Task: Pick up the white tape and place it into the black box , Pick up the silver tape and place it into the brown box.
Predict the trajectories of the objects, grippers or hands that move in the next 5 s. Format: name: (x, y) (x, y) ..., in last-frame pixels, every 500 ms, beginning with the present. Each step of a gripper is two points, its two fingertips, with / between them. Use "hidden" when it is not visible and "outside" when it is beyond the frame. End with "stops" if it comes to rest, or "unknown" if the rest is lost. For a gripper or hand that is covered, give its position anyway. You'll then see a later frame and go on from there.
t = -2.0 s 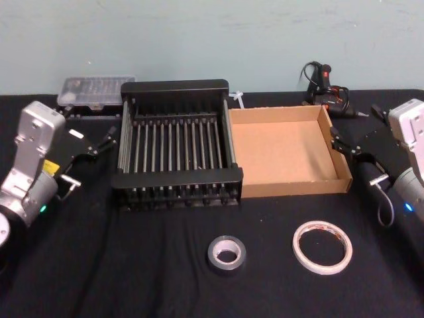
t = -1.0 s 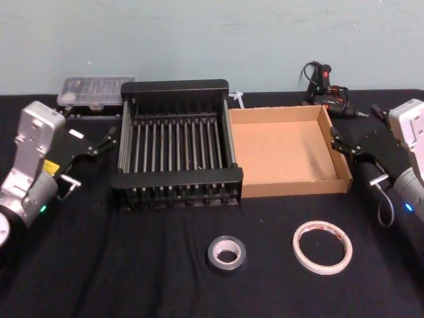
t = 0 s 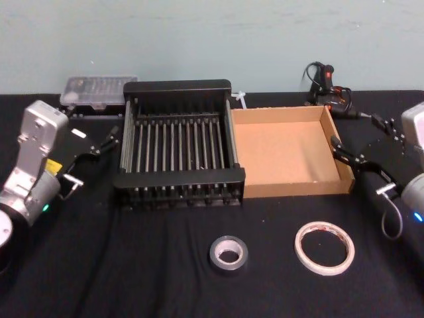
robot's right gripper: (334, 137)/(373, 118) (339, 155)/(378, 138) (339, 178)/(377, 158) (338, 205)/(375, 185) (333, 220)/(368, 202) (330, 227)/(364, 210) (326, 231)/(360, 214) (327, 235)/(361, 217) (328, 234)/(361, 217) (334, 230)/(354, 220) (344, 227)/(348, 225)

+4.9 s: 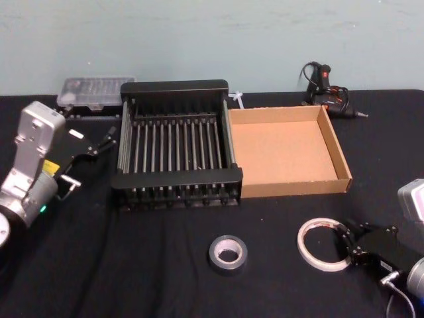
white tape roll: (327, 244) (327, 244) (320, 238) (317, 224) (315, 204) (302, 183) (281, 160) (259, 141) (236, 127) (217, 119) (203, 117)
robot's right gripper: (342, 228)/(349, 224) (344, 227)/(348, 225) (337, 222)/(341, 220) (334, 205)/(337, 203) (335, 185)/(339, 183) (321, 164)/(326, 161) (300, 141)/(304, 139) (276, 124)/(280, 122) (252, 107)/(256, 105) (230, 103)/(234, 100) (219, 99)/(222, 97)

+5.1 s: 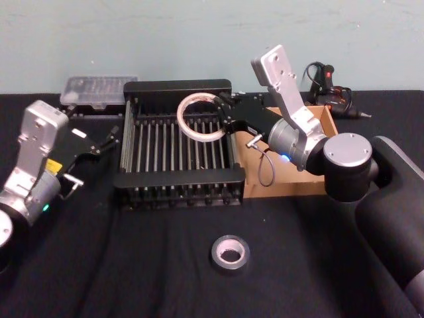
white tape roll: (201, 117) (200, 115) (200, 115) (195, 119) (190, 125) (190, 139) (191, 151) (197, 152) stops
robot's right gripper: (218, 99)/(221, 97) (218, 97)/(222, 94) (218, 97)/(222, 95) (218, 98)/(222, 95) (205, 104)/(208, 102) (202, 107)/(205, 105) (198, 109)/(207, 102) (190, 113)/(213, 97) (188, 116)/(218, 94) (194, 120)/(227, 98) (212, 124)/(247, 103)

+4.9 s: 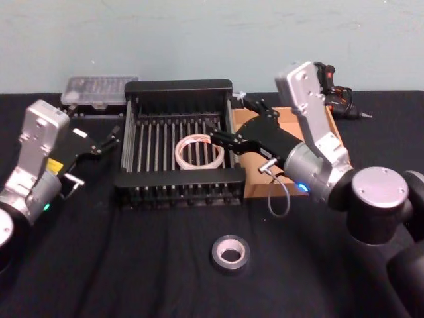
robot's right gripper: (209, 123)/(243, 102) (227, 138)/(263, 117) (235, 165)/(270, 141) (239, 194)/(274, 167) (242, 225)/(275, 199) (237, 232)/(268, 207) (229, 238)/(260, 212) (225, 243)/(255, 216) (225, 242)/(254, 216) (224, 243)/(254, 217) (229, 238)/(248, 221)

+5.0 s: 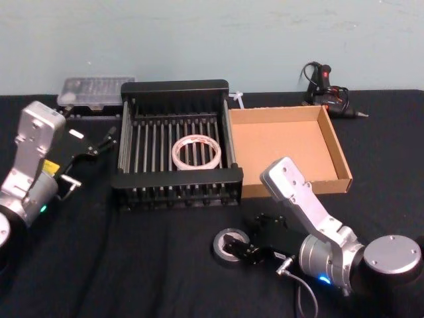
silver tape roll: (231, 247) (232, 244) (230, 243) (229, 236) (231, 213) (232, 187) (242, 160) (257, 136) (268, 129) (275, 129) (274, 136)
robot's right gripper: (229, 238)/(248, 221) (238, 232)/(243, 227) (236, 230)/(241, 226) (233, 226)/(238, 221) (227, 206)/(233, 201) (232, 176)/(238, 172) (246, 148)/(253, 145) (265, 127)/(272, 125) (279, 117)/(286, 116) (285, 121)/(292, 120) (285, 130)/(291, 129)

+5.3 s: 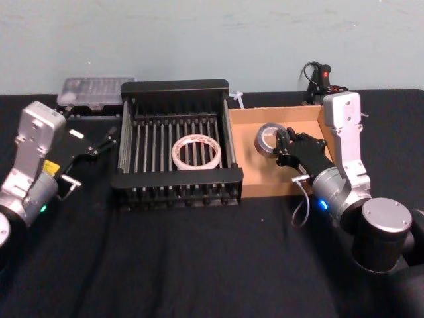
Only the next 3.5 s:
silver tape roll: (272, 140) (273, 147) (287, 154) (287, 154) (287, 154) (287, 154) (288, 154) (291, 155)
robot's right gripper: (283, 133)/(290, 132) (282, 133)/(291, 131) (273, 133)/(299, 129) (268, 134)/(305, 128) (277, 130)/(316, 121) (283, 133)/(324, 124) (285, 142)/(326, 133) (285, 144)/(326, 135)

